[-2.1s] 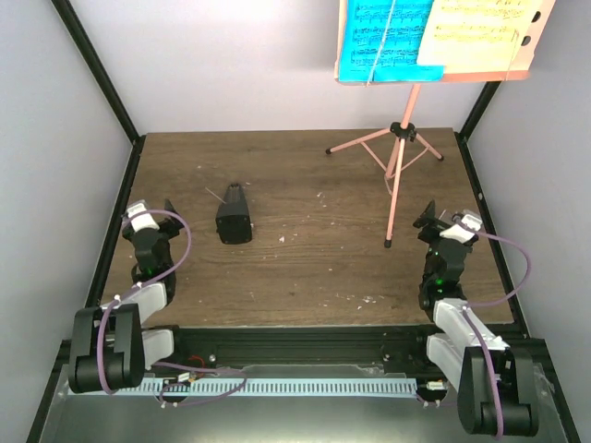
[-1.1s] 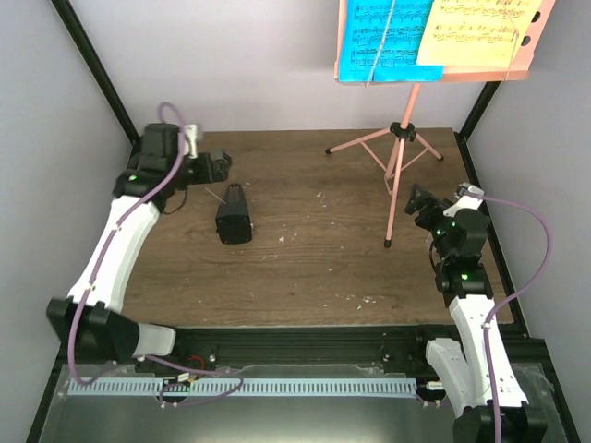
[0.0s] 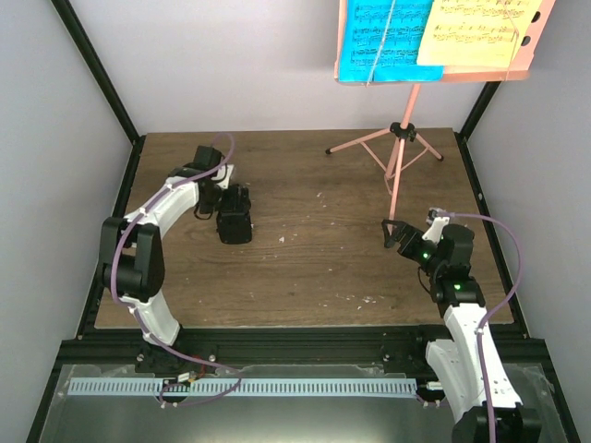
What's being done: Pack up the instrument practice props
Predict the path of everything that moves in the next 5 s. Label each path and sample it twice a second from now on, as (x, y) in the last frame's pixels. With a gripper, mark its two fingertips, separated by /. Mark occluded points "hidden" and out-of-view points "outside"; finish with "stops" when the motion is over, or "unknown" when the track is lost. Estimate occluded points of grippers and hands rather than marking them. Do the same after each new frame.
black metronome: (234, 217) (247, 224) (279, 247) (291, 268) (291, 268) (291, 268) (291, 268) (291, 268) (298, 269) (305, 270) (315, 274)
robot's left gripper: (220, 207)/(249, 206) (237, 211)/(265, 218) (277, 241)/(297, 263) (272, 228)/(298, 250) (292, 224)/(315, 239) (296, 238)/(309, 246) (300, 242)/(307, 246) (304, 246)/(306, 247) (302, 253)/(302, 253) (311, 252)/(311, 252) (319, 256)/(319, 256)
robot's right gripper: (383, 222)/(407, 232) (381, 224)/(405, 233) (379, 230)/(403, 239) (366, 245)/(384, 253) (361, 252)/(376, 262) (362, 252)/(377, 261) (362, 252)/(377, 261) (362, 251)/(377, 261) (360, 250)/(372, 258) (356, 259)/(365, 262) (355, 258)/(361, 254)

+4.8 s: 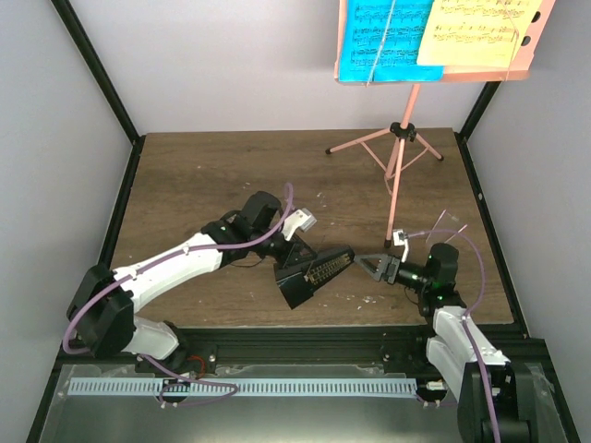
black metronome: (311, 274) (322, 273) (326, 276) (326, 279) (326, 280) (327, 282) (326, 276) (314, 264) (309, 262) (311, 266) (310, 267)
robot's left gripper: (316, 256)/(316, 256) (321, 257)/(321, 257) (321, 262)/(321, 262) (321, 262)/(321, 262) (322, 264)/(322, 264) (322, 264)/(322, 264) (301, 233)/(304, 253) (265, 214)/(277, 229) (263, 240)/(275, 244) (263, 245)/(276, 246) (260, 241)/(274, 243)
robot's right gripper: (355, 258)/(362, 257) (354, 260)/(358, 250) (349, 258)/(351, 245) (345, 264)/(342, 249) (347, 263)/(342, 246) (345, 259)/(342, 248) (342, 250)/(343, 239) (313, 241)/(320, 229) (308, 242)/(316, 229) (306, 251)/(315, 238) (303, 255)/(319, 234)

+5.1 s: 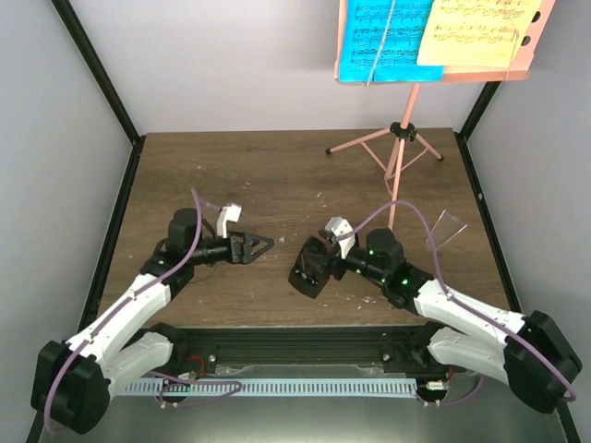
robot's left gripper: (260, 240)/(274, 243) (220, 171)/(247, 176) (188, 186)/(222, 189) (187, 186)/(222, 189) (188, 186)/(223, 189) (189, 187)/(223, 190) stops
robot's right gripper: (303, 255)/(319, 233) (312, 246)/(334, 220) (296, 257)/(314, 232) (299, 265)/(316, 238) (301, 262)/(318, 239) (300, 261)/(316, 242) (302, 258)/(316, 243) (306, 260)/(319, 244) stops

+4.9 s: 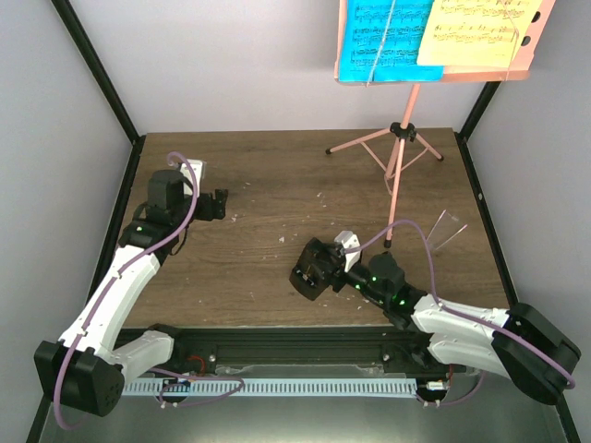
robot's left gripper: (193, 188)/(227, 192) (194, 188)/(228, 192) (195, 188)/(228, 192) (195, 188)/(229, 192) (200, 189)/(234, 195) (275, 233)/(292, 251) (297, 251)/(311, 276) (299, 248)/(311, 268) (298, 246)/(309, 263) (303, 249)/(311, 263) (304, 250)/(311, 263)
robot's right gripper: (309, 259)/(322, 246) (307, 256)/(321, 243) (305, 256)/(321, 243) (303, 258)/(325, 241) (315, 252)/(339, 228) (348, 227)/(371, 225) (347, 233)/(367, 231) stops

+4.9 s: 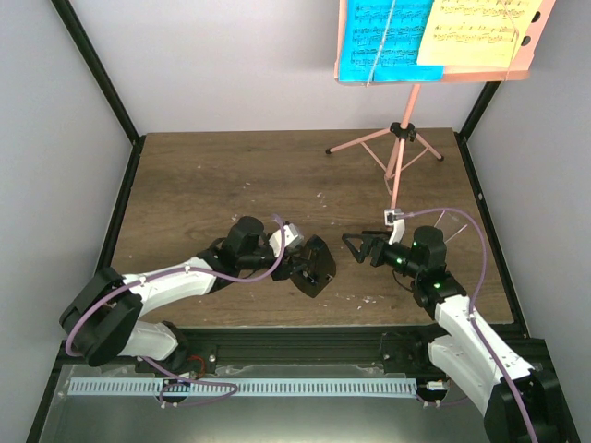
black metronome: (313, 268) (313, 268) (313, 268) (314, 266) (314, 264) (314, 262) (313, 258) (311, 255) stops
robot's left gripper: (304, 250)/(311, 263) (302, 248)/(313, 265) (288, 261)/(303, 275) (289, 270)/(303, 281) (291, 269)/(305, 281) (298, 273)/(311, 287) (297, 270)/(311, 284) (222, 175)/(252, 191) (179, 197)/(218, 206) stops
robot's right gripper: (344, 236)/(363, 233) (344, 236)/(363, 233) (345, 248)/(363, 254) (342, 263)/(351, 267) (333, 271)/(340, 274) (331, 261)/(338, 263) (329, 251)/(337, 252) (390, 216)/(410, 224) (447, 230)/(468, 253) (445, 231)/(459, 243) (438, 234)/(444, 238)

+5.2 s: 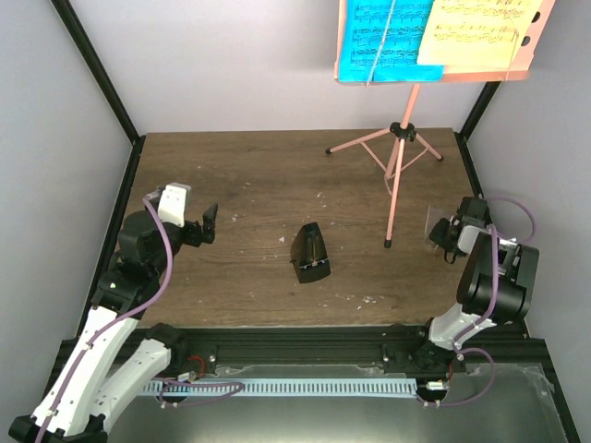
clear plastic metronome cover: (438, 229) (400, 203) (353, 199) (313, 247) (304, 286) (303, 293) stops
robot's left gripper: (177, 196)/(217, 206) (176, 196)/(216, 205) (199, 198)/(234, 213) (249, 212)/(260, 236) (284, 263)/(283, 277) (291, 281)/(290, 286) (291, 289)/(291, 292) (291, 290)/(290, 293) (291, 291)/(290, 292) (290, 293)/(290, 293) (294, 265)/(294, 265)
robot's right gripper: (441, 237)/(441, 237) (445, 204)/(445, 204) (354, 211)/(354, 211) (316, 277)/(317, 277) (316, 293)/(316, 293) (315, 300)/(315, 300) (316, 301)/(316, 301) (316, 301)/(316, 301) (315, 300)/(315, 300) (312, 296)/(317, 294) (321, 244)/(334, 232)

